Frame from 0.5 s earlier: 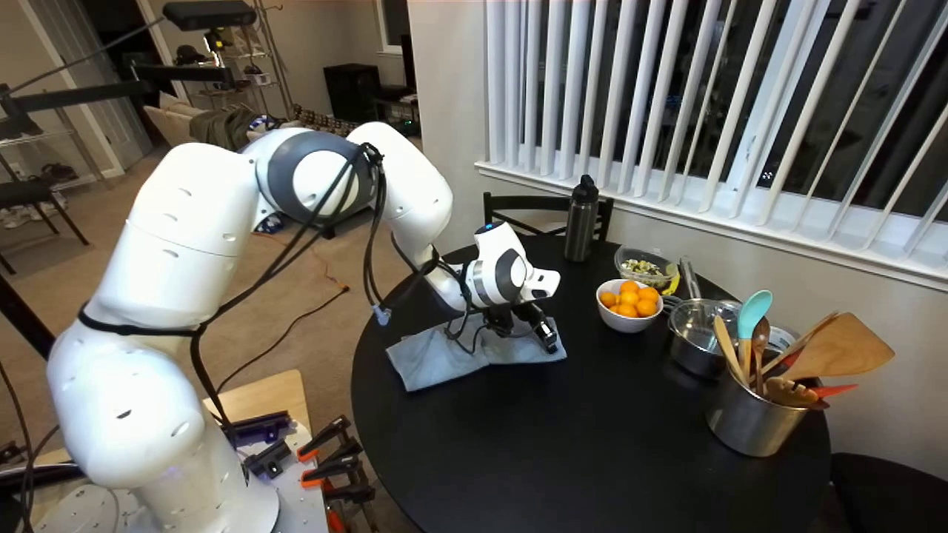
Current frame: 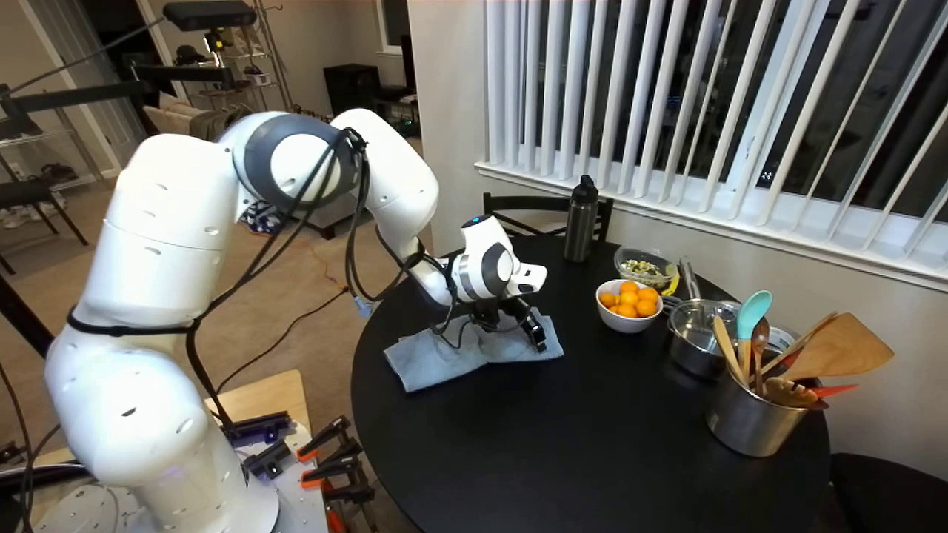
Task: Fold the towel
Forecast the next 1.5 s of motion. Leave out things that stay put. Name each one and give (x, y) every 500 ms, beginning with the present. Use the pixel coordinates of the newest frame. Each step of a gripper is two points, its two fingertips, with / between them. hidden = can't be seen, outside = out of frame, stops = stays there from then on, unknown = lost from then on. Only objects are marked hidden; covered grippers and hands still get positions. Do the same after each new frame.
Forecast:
gripper: (543, 349)/(537, 342) (503, 330)/(492, 313) (454, 323)/(442, 301) (448, 309)/(437, 286)

